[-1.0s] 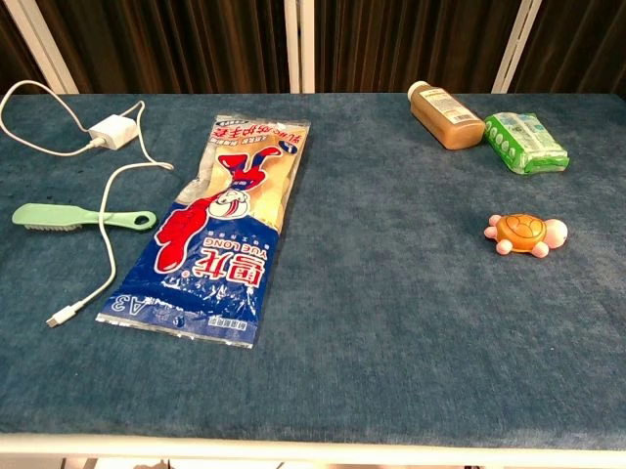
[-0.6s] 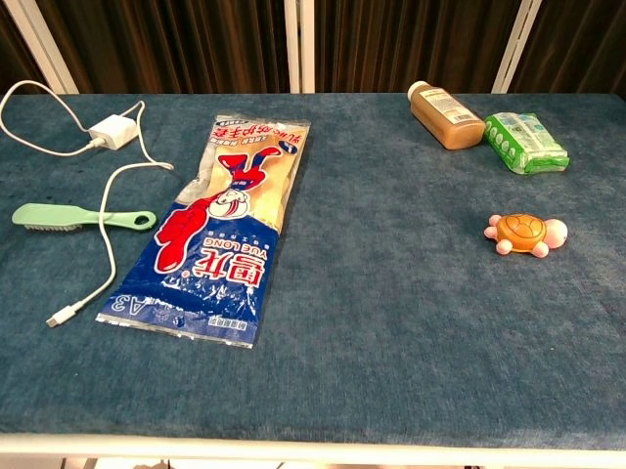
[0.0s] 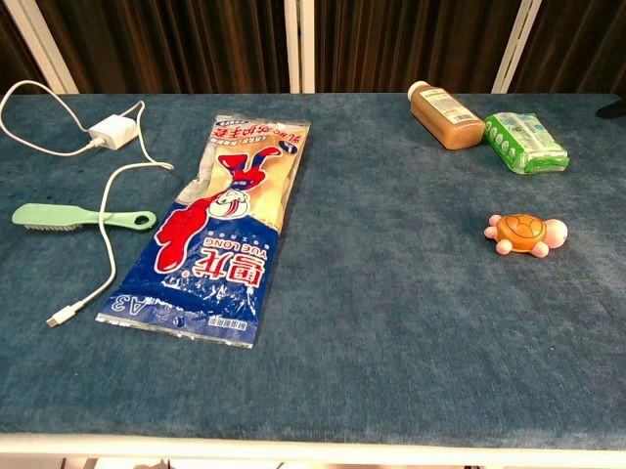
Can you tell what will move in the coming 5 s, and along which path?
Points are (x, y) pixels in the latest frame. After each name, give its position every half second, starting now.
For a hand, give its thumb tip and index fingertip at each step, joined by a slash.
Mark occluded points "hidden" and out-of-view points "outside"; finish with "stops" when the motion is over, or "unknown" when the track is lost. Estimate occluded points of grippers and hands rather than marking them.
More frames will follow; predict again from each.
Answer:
orange and pink toy turtle: (525, 234) (525, 234) (525, 234) (522, 233) (527, 235) (503, 215) (491, 204) (484, 202) (483, 202) (492, 205) (515, 225)
right robot hand: (624, 213)/(598, 114) (568, 253)/(510, 150) (540, 254)/(490, 174) (526, 244)/(509, 209) (532, 248)/(519, 221) (543, 247)/(507, 168) (530, 237)/(484, 141) (503, 227)/(466, 162) (492, 222)/(465, 181) (503, 227)/(473, 180) (547, 262)/(489, 174)

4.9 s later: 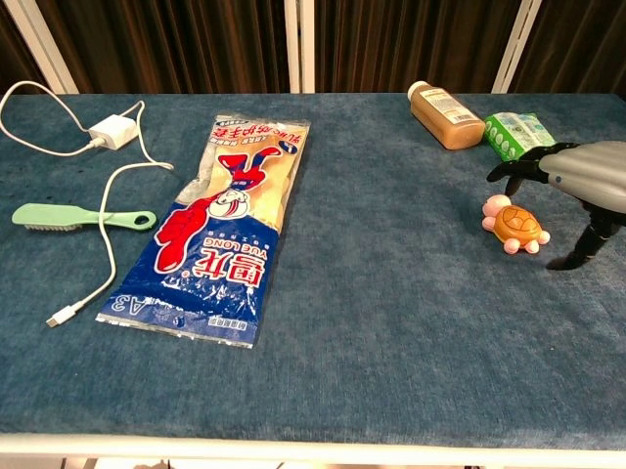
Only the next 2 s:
right robot hand: (548, 266)/(488, 179) (545, 247)/(491, 156) (515, 233)/(493, 198) (514, 229)/(498, 206) (557, 230)/(514, 138)

